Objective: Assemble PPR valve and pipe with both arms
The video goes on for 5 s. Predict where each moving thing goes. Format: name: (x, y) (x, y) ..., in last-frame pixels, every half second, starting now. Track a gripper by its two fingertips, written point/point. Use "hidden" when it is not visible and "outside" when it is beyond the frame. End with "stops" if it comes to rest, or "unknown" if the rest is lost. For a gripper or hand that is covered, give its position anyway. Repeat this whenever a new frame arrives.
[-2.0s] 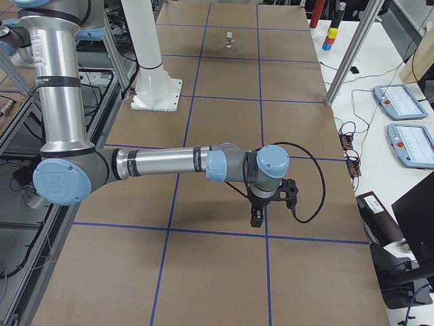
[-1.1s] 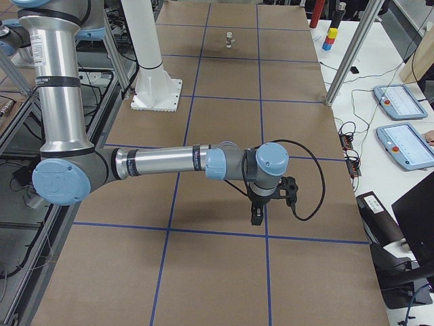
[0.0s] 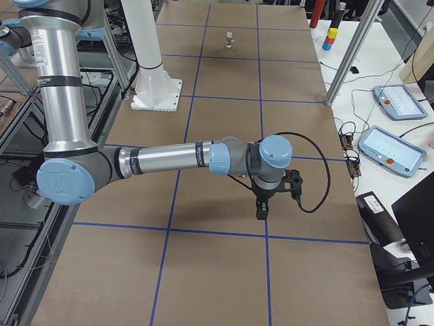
white PPR valve: (230, 40) (230, 40) (230, 40) (230, 40) (230, 40) (230, 40) (229, 40) (229, 39) (228, 39) (236, 53) (245, 68)
robot's left gripper: outside/(247, 4) (241, 18)/(239, 24) (236, 27)/(233, 34) (235, 30)/(232, 36) (234, 32)/(230, 39) (233, 34)/(230, 41) (232, 35)/(229, 41) (230, 38)/(228, 42) (228, 38)/(227, 41) (232, 34)/(231, 38) (246, 50)/(246, 55)

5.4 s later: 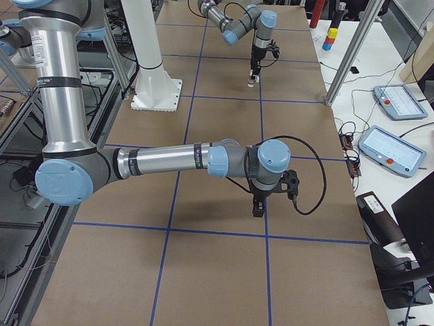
white PPR valve: (252, 79) (250, 84) (248, 89) (247, 93) (247, 93) (247, 93) hidden hidden hidden hidden hidden
robot's left gripper: (251, 73)/(252, 78) (248, 85)/(248, 90) (246, 88)/(247, 93) (245, 88)/(246, 95) (248, 83)/(249, 91) (257, 52)/(260, 59) (271, 16)/(273, 23) outside outside outside/(277, 4) (268, 8)/(269, 16)
robot's right gripper: (256, 188)/(256, 211) (255, 189)/(255, 212) (255, 189)/(255, 212) (256, 189)/(256, 212) (257, 188)/(257, 211) (259, 179)/(259, 202) (259, 151)/(260, 172) (258, 130)/(262, 148) (258, 116)/(262, 133) (255, 117)/(258, 133) (251, 126)/(254, 142)

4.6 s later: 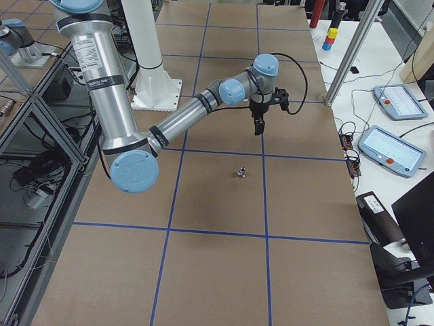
robot's left gripper: outside/(276, 6) (267, 9)/(268, 16) (264, 13)/(265, 20) (264, 16)/(263, 24) (264, 17)/(263, 24) (264, 18)/(263, 26) (263, 20)/(262, 28) (263, 22)/(262, 29) stops
robot's right gripper: (254, 117)/(257, 134) (251, 128)/(254, 144) (248, 142)/(252, 158) (247, 151)/(251, 167) (248, 162)/(253, 178) (244, 162)/(249, 177) (241, 162)/(246, 176) (241, 164)/(245, 176) stops

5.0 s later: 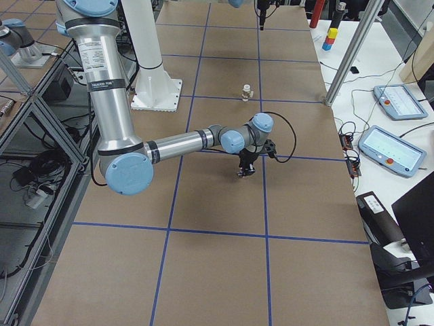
small metal pipe fitting: (241, 173) (242, 173) (248, 165) (256, 144) (254, 120) (252, 95) (248, 80) (246, 78) (246, 81) stops
robot's right gripper: (241, 167)/(244, 176) (242, 170)/(244, 175) (247, 164)/(249, 169) (265, 132)/(266, 136) (267, 107)/(267, 111) (255, 88)/(255, 92) (251, 76)/(250, 79) (246, 76)/(246, 79) (247, 79)/(247, 82) stops

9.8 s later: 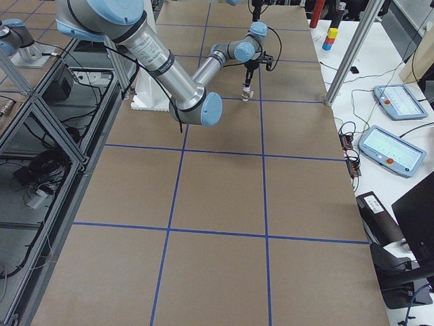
robot's left gripper: (257, 21)/(254, 28) (257, 21)/(254, 28) (258, 21)/(255, 28) (258, 21)/(255, 27) (256, 16)/(253, 23) (257, 2)/(252, 9) outside/(250, 3) outside/(248, 2) stops
robot's right gripper: (247, 84)/(247, 87) (248, 80)/(247, 88) (249, 76)/(247, 87) (250, 69)/(248, 80) (257, 94)/(258, 107) (263, 144)/(268, 162) (253, 191)/(258, 213) (247, 227)/(251, 251) (255, 224)/(256, 249) (258, 211)/(258, 235) (259, 205)/(258, 229)

